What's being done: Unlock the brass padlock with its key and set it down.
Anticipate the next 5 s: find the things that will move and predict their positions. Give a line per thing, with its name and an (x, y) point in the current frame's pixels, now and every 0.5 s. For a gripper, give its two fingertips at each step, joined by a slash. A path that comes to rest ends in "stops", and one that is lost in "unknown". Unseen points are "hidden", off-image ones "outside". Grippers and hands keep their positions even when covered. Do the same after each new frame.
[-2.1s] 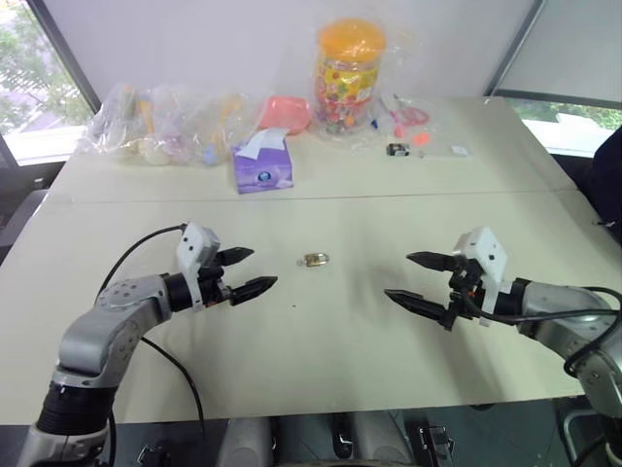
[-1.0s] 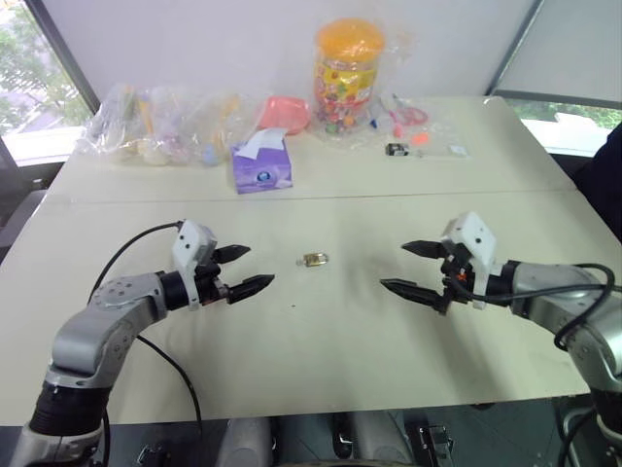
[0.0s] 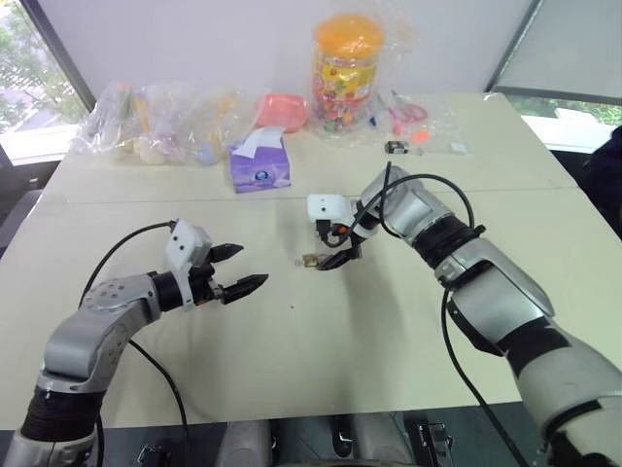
brass padlock: (315, 260) (313, 259) (310, 259) (324, 227) (321, 213) (318, 198) stops
small silver key: (299, 262) (297, 261) (295, 261) (311, 229) (307, 214) (303, 199) stops
left gripper: (244, 247)/(269, 275) (244, 247)/(269, 275) (245, 243)/(270, 273) (253, 232)/(276, 257) (276, 214)/(291, 231) (299, 195)/(306, 206) (304, 195)/(308, 201) (304, 198)/(306, 201) (306, 197)/(308, 199) stops
right gripper: (320, 239)/(317, 268) (313, 245)/(310, 266) (305, 252)/(304, 265) (318, 221)/(319, 232) (314, 205)/(315, 218) (311, 189)/(312, 205) (312, 185)/(313, 203) stops

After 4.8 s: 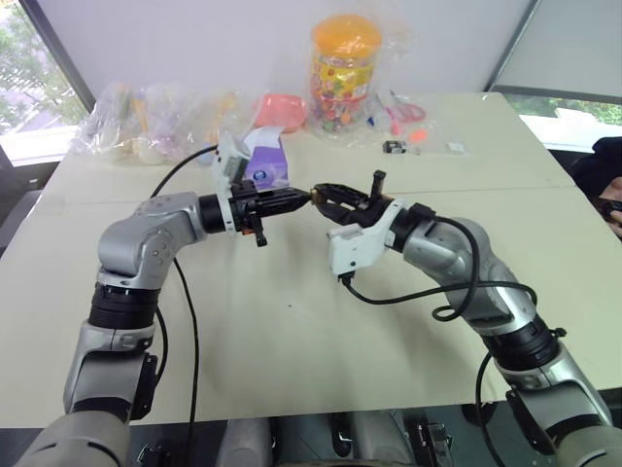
right gripper: (316, 186)/(316, 204) (315, 186)/(316, 204) (315, 186)/(316, 205) (315, 187)/(316, 206) (315, 185)/(316, 205) (314, 186)/(316, 207) (317, 184)/(318, 204) (319, 182)/(320, 202) (318, 182)/(319, 202) (316, 181)/(318, 202) (314, 173)/(314, 205)

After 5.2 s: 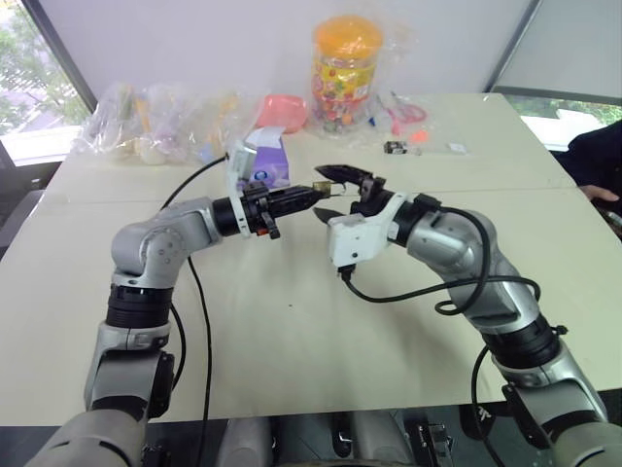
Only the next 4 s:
brass padlock: (327, 189) (315, 190) (319, 190) (321, 189) (323, 191) (323, 191) (329, 202) (341, 234) (339, 263)
left gripper: (320, 191)/(324, 195) (307, 192)/(311, 196) (310, 191)/(314, 195) (313, 191)/(317, 195) (316, 191)/(320, 195) (316, 189)/(320, 193) (322, 199)/(326, 204) (336, 231)/(340, 235) (336, 257)/(339, 261)
right gripper: (314, 168)/(313, 208) (369, 155)/(351, 206) (339, 177)/(336, 189) (328, 194)/(327, 197) (332, 194)/(330, 197) (336, 196)/(334, 199) (360, 226)/(358, 229) (399, 256)/(397, 259) (406, 251)/(404, 255)

